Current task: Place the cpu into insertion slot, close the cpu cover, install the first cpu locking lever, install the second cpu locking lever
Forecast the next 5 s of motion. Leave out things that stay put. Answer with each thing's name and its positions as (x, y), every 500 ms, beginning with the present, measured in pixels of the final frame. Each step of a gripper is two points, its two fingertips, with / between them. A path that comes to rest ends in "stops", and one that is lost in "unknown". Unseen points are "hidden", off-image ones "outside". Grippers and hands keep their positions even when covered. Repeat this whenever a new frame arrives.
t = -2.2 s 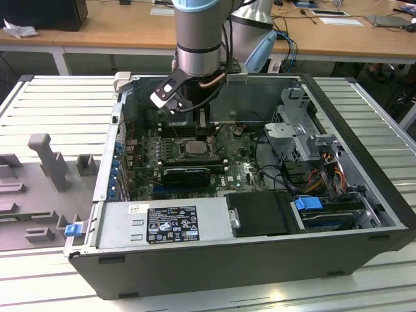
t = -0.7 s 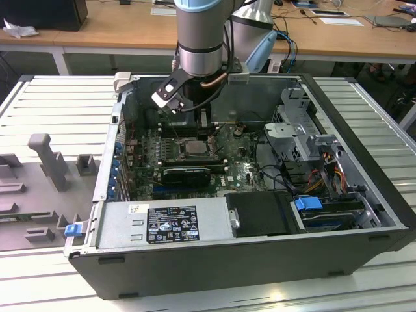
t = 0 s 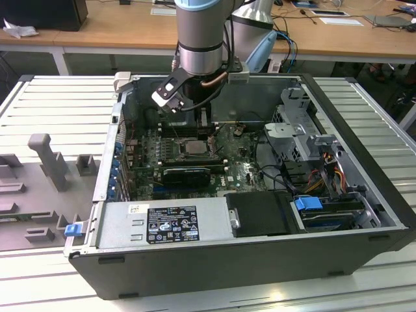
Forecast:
gripper: (203, 140)/(203, 140) (203, 139)/(203, 139) (203, 138)/(203, 138) (204, 135)/(204, 135) (207, 134)/(207, 134) (209, 133)/(209, 132) (213, 132)/(213, 132) (214, 132)/(214, 132) stops

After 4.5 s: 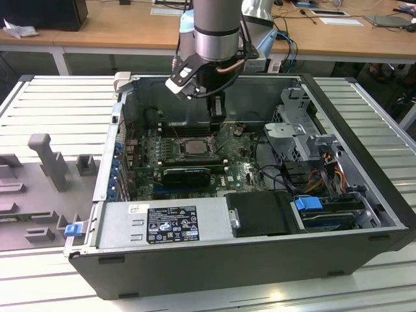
gripper: (214, 131)/(214, 131) (216, 130)/(216, 130) (217, 130)/(217, 130) (217, 129)/(217, 129) (219, 128)/(219, 128) (225, 128)/(225, 128) (232, 128)/(232, 128) (237, 129)/(237, 129) (238, 132)/(238, 132) (237, 134)/(237, 134) (231, 134)/(231, 134)

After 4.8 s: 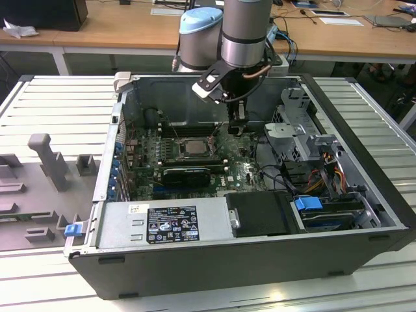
metal CPU cover: (217, 136) (209, 137) (201, 138) (198, 143) (196, 146) stops
gripper: (233, 134)/(233, 134) (228, 134)/(228, 134) (215, 135)/(215, 135) (211, 138)/(211, 138) (208, 141)/(208, 140) (201, 141)/(201, 141) stops

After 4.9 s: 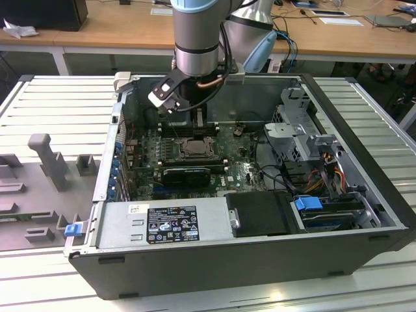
gripper: (199, 140)/(199, 140) (199, 139)/(199, 139) (199, 139)/(199, 139) (199, 139)/(199, 139) (199, 139)/(199, 139) (199, 138)/(199, 138) (199, 136)/(199, 136) (199, 133)/(199, 133) (199, 130)/(199, 130) (197, 128)/(197, 127) (196, 126)/(196, 126)

